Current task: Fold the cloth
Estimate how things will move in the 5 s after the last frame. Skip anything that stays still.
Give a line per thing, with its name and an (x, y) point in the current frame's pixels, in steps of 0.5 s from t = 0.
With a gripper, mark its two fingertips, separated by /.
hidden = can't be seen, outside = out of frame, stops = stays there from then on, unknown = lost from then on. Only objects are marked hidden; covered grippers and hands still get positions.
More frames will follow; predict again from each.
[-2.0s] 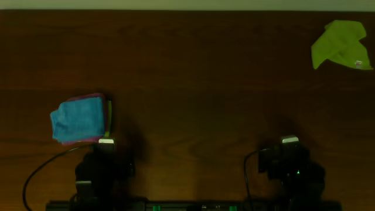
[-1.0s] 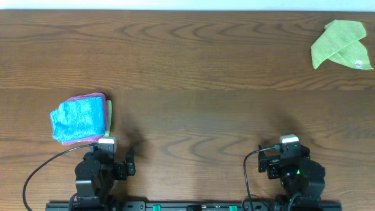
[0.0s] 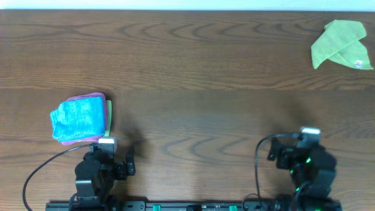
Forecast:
robot's right gripper: (276, 134)/(308, 138) (309, 90)/(342, 100) (330, 66)/(359, 81) (339, 62)/(368, 77) (349, 47)/outside (341, 39)/(364, 56) (319, 47)/(336, 63) (305, 45)/(322, 58) (307, 49)/(322, 61) (313, 55)/(317, 58) (309, 65)/(309, 65)

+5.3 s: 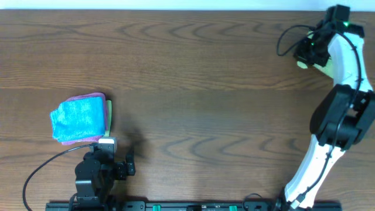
light green cloth with white tag: (335, 52) (292, 64) (249, 76) (218, 87) (206, 95) (203, 96) stops
robot's left gripper: (105, 147)/(133, 148) (105, 147)/(133, 148) (105, 147)/(133, 148) (105, 147)/(133, 148) (105, 147)/(133, 148) (105, 147)/(133, 148) (105, 147)/(133, 148) (108, 146)/(135, 147) (111, 138)/(138, 134) (136, 119)/(155, 111) (142, 124)/(161, 114)
robot's right gripper: (298, 59)/(298, 59) (253, 70)/(253, 70) (201, 77)/(201, 77) (176, 101)/(176, 101) (153, 116)/(174, 102) (146, 102)/(172, 87) (165, 102)/(195, 97) (183, 96)/(213, 96) (199, 92)/(226, 93) (205, 81)/(231, 83) (203, 91)/(227, 92)

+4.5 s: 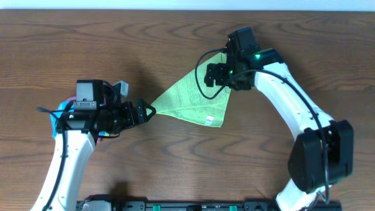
robot's left gripper: (136, 119)/(155, 111) (142, 124)/(161, 114) stops
robot's right gripper: (205, 81)/(231, 83) (203, 91)/(227, 92) (205, 89)/(228, 90) (208, 90)/(230, 92) (208, 91)/(230, 93) (211, 92)/(233, 94) (206, 95)/(228, 94) (207, 89)/(229, 88) (206, 85)/(228, 84) (206, 86)/(228, 85) (205, 88)/(227, 87)

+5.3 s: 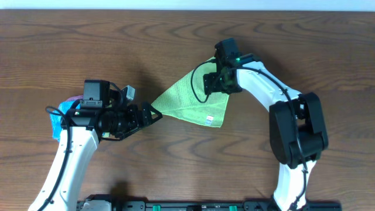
light green cloth with white tag: (200, 96) (200, 96) (199, 97) (196, 98) (193, 97) (191, 95) (188, 91) (184, 82) (184, 79) stops
robot's left gripper: (142, 126)/(161, 116) (142, 126)/(161, 116) (142, 126)/(161, 116) (142, 126)/(161, 117) (141, 126)/(161, 120) (136, 127)/(158, 122) (135, 128)/(157, 124) (135, 130)/(157, 125) (135, 130)/(157, 126) (135, 132)/(156, 123) (144, 130)/(166, 118)
robot's right gripper: (205, 89)/(226, 88) (207, 90)/(222, 89) (213, 90)/(213, 90) (197, 80)/(197, 80) (184, 63)/(184, 63) (175, 67)/(175, 67) (163, 55)/(163, 55) (161, 43)/(161, 43) (135, 55)/(157, 47) (149, 52)/(177, 47) (202, 72)/(235, 72)

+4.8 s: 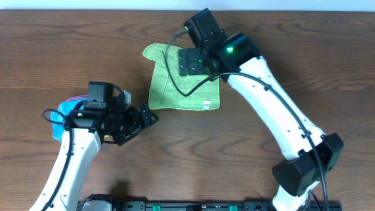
robot's left gripper: (139, 132)/(159, 118) (143, 126)/(166, 114) (148, 114)/(169, 102) (153, 108)/(173, 96) (155, 109)/(175, 96) (153, 105)/(173, 93) (157, 99)/(160, 97) (151, 103)/(151, 102) (137, 104)/(139, 104) (122, 105)/(133, 97) (126, 113)/(136, 99)
robot's right gripper: (187, 66)/(219, 65) (223, 80)/(255, 84) (217, 94)/(238, 102) (215, 94)/(234, 104) (215, 94)/(234, 104) (215, 94)/(234, 104) (215, 94)/(234, 104) (215, 96)/(234, 106) stops

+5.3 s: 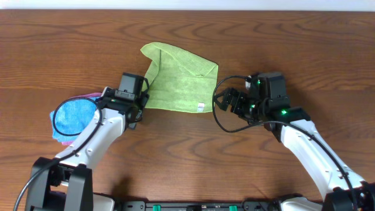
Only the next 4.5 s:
light green cloth with white tag: (179, 80) (179, 80) (179, 80) (179, 80) (179, 80) (179, 80) (180, 79) (178, 85) (178, 93) (183, 105)
robot's left gripper: (130, 117)/(139, 97) (134, 111)/(141, 92) (138, 108)/(144, 91) (141, 101)/(141, 100) (141, 101)/(141, 101) (141, 101)/(141, 100) (142, 96)/(142, 96) (141, 99)/(142, 99) (141, 117)/(141, 116) (150, 127)/(150, 127)
robot's right gripper: (214, 98)/(234, 108) (214, 98)/(234, 108) (204, 105)/(224, 112) (201, 108)/(222, 115) (193, 110)/(214, 117) (200, 109)/(207, 112) (206, 108)/(206, 108) (210, 108)/(210, 108) (214, 116)/(214, 116) (221, 127)/(221, 127)

